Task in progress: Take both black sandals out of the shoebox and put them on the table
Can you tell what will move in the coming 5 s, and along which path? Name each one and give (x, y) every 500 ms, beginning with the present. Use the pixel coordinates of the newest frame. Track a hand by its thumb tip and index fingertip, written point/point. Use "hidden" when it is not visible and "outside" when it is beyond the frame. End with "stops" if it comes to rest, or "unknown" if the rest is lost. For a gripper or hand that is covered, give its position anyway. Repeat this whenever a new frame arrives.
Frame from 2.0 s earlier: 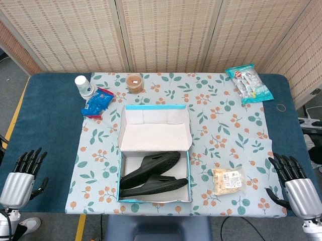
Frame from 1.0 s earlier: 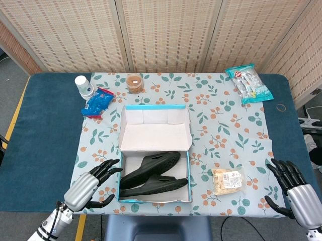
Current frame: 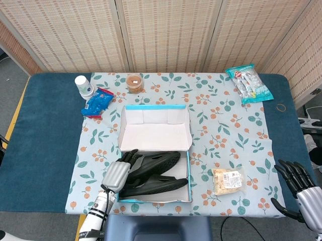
black sandal: (151, 169) (151, 169) (151, 170) (152, 172) (153, 172) (155, 168) (142, 154) (98, 131) (51, 122) (65, 133) (77, 142)
black sandal: (155, 187) (155, 187) (155, 187) (157, 191) (158, 192) (159, 193) (159, 190) stops
left robot hand: (139, 181)/(142, 156) (141, 181)/(145, 160) (141, 181)/(144, 161) (142, 181)/(146, 163) (142, 180)/(148, 162) (146, 177)/(154, 159) (134, 164)/(140, 146) (89, 142)/(92, 124) (46, 134)/(48, 114) (65, 144)/(66, 132) (79, 156)/(77, 140)
right robot hand: (272, 198)/(275, 165) (273, 198)/(276, 165) (273, 197)/(276, 165) (273, 197)/(277, 164) (275, 196)/(279, 164) (274, 196)/(279, 164) (274, 197)/(278, 164) (273, 200)/(276, 167) (272, 204)/(274, 171) (271, 208)/(273, 175) (273, 208)/(275, 175)

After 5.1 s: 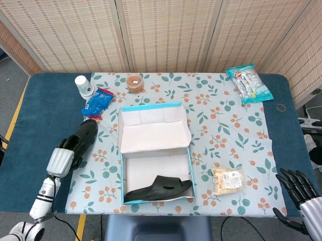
black sandal: (80, 144) (89, 150) (91, 151) (91, 155) stops
black sandal: (159, 190) (159, 190) (159, 190) (159, 190) (159, 190) (159, 190) (159, 190) (159, 190) (159, 190) (159, 187) (158, 179)
left robot hand: (81, 159)/(79, 141) (84, 169)/(78, 142) (80, 171)/(82, 143) (87, 182)/(94, 148) (121, 198)/(134, 164) (143, 198)/(159, 163) (165, 201)/(176, 171) (168, 200)/(179, 173) (163, 199)/(173, 176) (160, 196)/(171, 175) (157, 188)/(168, 167)
right robot hand: (273, 208)/(276, 175) (273, 208)/(275, 175) (272, 209)/(273, 176) (271, 209)/(271, 176) (267, 209)/(265, 176) (266, 209)/(265, 176) (266, 210)/(264, 177) (268, 211)/(266, 177) stops

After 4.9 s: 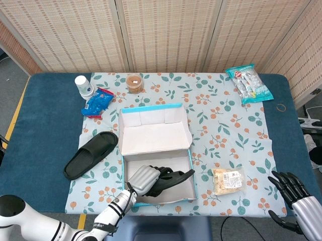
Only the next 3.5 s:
black sandal: (161, 184) (144, 162) (94, 141) (63, 137) (57, 136) (60, 138) (67, 145) (73, 153)
left robot hand: (161, 191)/(172, 172) (142, 174)/(153, 149) (92, 154)/(102, 129) (65, 147)/(72, 124) (60, 143)/(64, 124) (65, 147)/(67, 126) (73, 160)/(71, 136) (78, 168)/(73, 145)
right robot hand: (269, 210)/(268, 177) (269, 211)/(267, 177) (266, 213)/(264, 179) (266, 214)/(264, 181) (262, 219)/(257, 186) stops

